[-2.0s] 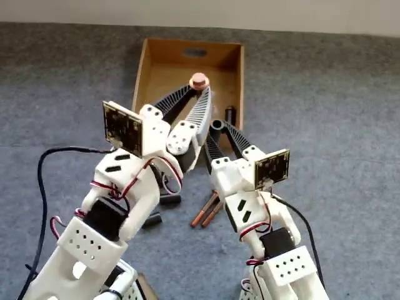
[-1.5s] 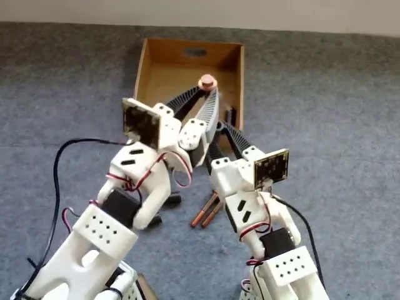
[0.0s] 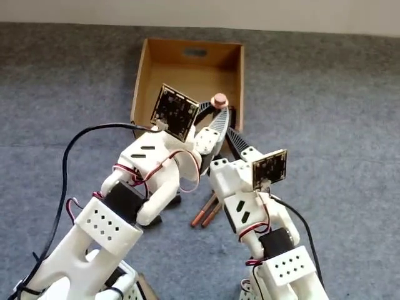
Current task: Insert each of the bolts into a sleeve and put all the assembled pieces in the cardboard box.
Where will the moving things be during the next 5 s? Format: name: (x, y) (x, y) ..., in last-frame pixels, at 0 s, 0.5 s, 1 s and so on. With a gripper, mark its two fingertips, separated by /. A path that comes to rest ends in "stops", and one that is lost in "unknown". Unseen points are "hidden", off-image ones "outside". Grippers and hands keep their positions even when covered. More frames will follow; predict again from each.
copper bolt: (218, 111) (216, 118) (213, 126) (216, 128) (215, 134) (215, 137) (214, 111) (212, 84) (214, 110) (214, 120) (215, 121)
black sleeve: hidden hidden hidden (216, 133) (214, 134) (214, 137) (213, 110) (212, 83) (213, 109) (214, 118) (214, 119)
left gripper: (213, 104)/(226, 108) (210, 112)/(223, 116) (208, 121)/(220, 123) (196, 114)/(223, 127) (172, 116)/(204, 129) (112, 150)/(141, 153) (111, 156)/(136, 158) (109, 163)/(131, 163) stops
right gripper: (225, 126)/(209, 130) (223, 127)/(207, 131) (222, 128)/(206, 132) (224, 127)/(208, 131) (224, 127)/(206, 131) (223, 131)/(206, 134) (221, 106)/(205, 108) (219, 81)/(205, 82) (220, 107)/(207, 109) (222, 117)/(207, 118) (224, 110)/(207, 112)

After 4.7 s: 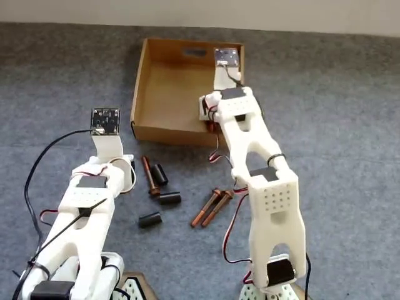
left gripper: (109, 163)/(131, 163) (109, 163)/(131, 163) (109, 163)/(131, 163) (109, 163)/(131, 163) (109, 163)/(131, 163) (109, 163)/(131, 163) (109, 163)/(131, 163) (100, 164)/(121, 160) (85, 166)/(105, 155) (84, 167)/(105, 152) (84, 167)/(105, 151)
right gripper: (223, 117)/(206, 119) (225, 106)/(209, 108) (229, 105)/(213, 107) (232, 107)/(217, 108) (236, 109)/(222, 110) (242, 90)/(225, 90) (239, 90)/(219, 93) (211, 135)/(194, 143) (178, 183)/(169, 196) (172, 190)/(168, 203) (175, 186)/(170, 198)

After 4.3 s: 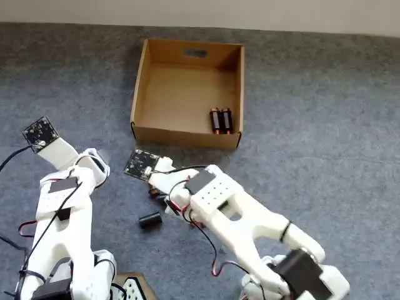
black sleeve: (169, 199) hidden hidden hidden hidden hidden hidden hidden hidden (263, 169) (263, 169)
left gripper: (84, 167)/(105, 152) (84, 167)/(105, 151) (84, 167)/(105, 151) (84, 167)/(105, 151) (84, 167)/(105, 151) (84, 167)/(105, 151) (84, 167)/(105, 151) (84, 167)/(105, 151) (96, 167)/(119, 155) (129, 166)/(155, 170) (138, 169)/(163, 172)
right gripper: (171, 192)/(168, 206) (174, 188)/(169, 200) (177, 183)/(171, 195) (191, 179)/(182, 188) (247, 172)/(235, 176) (264, 168)/(251, 172) (260, 167)/(248, 174) (264, 166)/(252, 172) (270, 166)/(255, 169) stops

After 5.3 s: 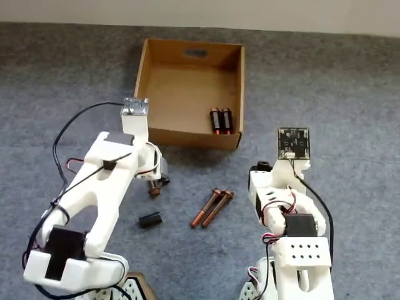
copper bolt: (150, 178) (150, 178) (151, 178) (151, 178) (153, 178) (141, 180) (139, 178) (151, 193) (154, 197) stops
black sleeve: (161, 175) (161, 174) (161, 174) (161, 173) (169, 170) (169, 170) (169, 170) hidden (169, 170) stops
left gripper: (141, 170)/(165, 169) (139, 171)/(161, 169) (138, 172)/(158, 170) (137, 173)/(154, 170) (145, 176)/(164, 176) (138, 172)/(149, 176) (135, 173)/(140, 181) (145, 187)/(147, 199) (142, 186)/(155, 199) (138, 188)/(155, 197) (134, 192)/(152, 196)

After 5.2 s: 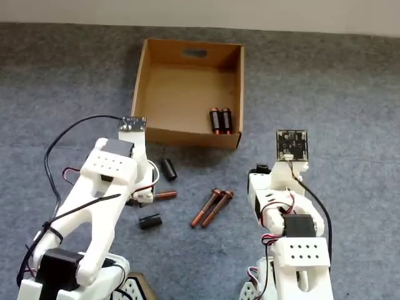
black sleeve: (262, 172) (262, 172) (262, 173) (262, 174) (262, 174) (262, 174) (262, 174) (262, 174) (264, 173) (266, 167) (267, 163)
copper bolt: (154, 197) (154, 197) (154, 197) (154, 197) (157, 190) (159, 182) stops
left gripper: (132, 194)/(151, 195) (133, 194)/(150, 195) (134, 195)/(149, 196) (134, 196)/(149, 196) (137, 187)/(151, 187) (139, 178)/(152, 178) (139, 174)/(156, 171) (144, 181)/(159, 173) stops
right gripper: (270, 171)/(254, 171) (270, 171)/(254, 172) (270, 172)/(254, 172) (270, 172)/(254, 173) (270, 172)/(254, 173) (270, 172)/(254, 173) (270, 172)/(254, 173) (270, 172)/(254, 173) (272, 172)/(256, 172) (274, 166)/(257, 166) (275, 163)/(258, 163)

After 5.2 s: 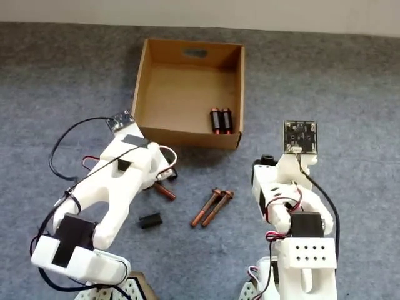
black sleeve: (267, 163) (267, 163) (267, 163) (267, 163) (266, 167) (266, 167) (255, 153) (243, 140) (231, 126) stops
copper bolt: (157, 187) (154, 190) (150, 187) (147, 184) (148, 184) (154, 184) (159, 155) (164, 125) (169, 95) (208, 83) (225, 89)
left gripper: (141, 183)/(159, 172) (141, 184)/(161, 172) (142, 178)/(159, 173) (141, 174)/(153, 175) (143, 174)/(152, 175) (151, 174)/(160, 174) (155, 145)/(166, 146) (160, 117)/(172, 117) (164, 89)/(177, 89) (203, 76)/(218, 76) (220, 82)/(235, 83)
right gripper: (275, 163)/(258, 163) (275, 163)/(258, 163) (275, 163)/(258, 163) (275, 163)/(258, 163) (274, 166)/(258, 166) (274, 166)/(258, 166) (263, 151)/(246, 152) (252, 136)/(234, 138) (241, 121)/(223, 124) stops

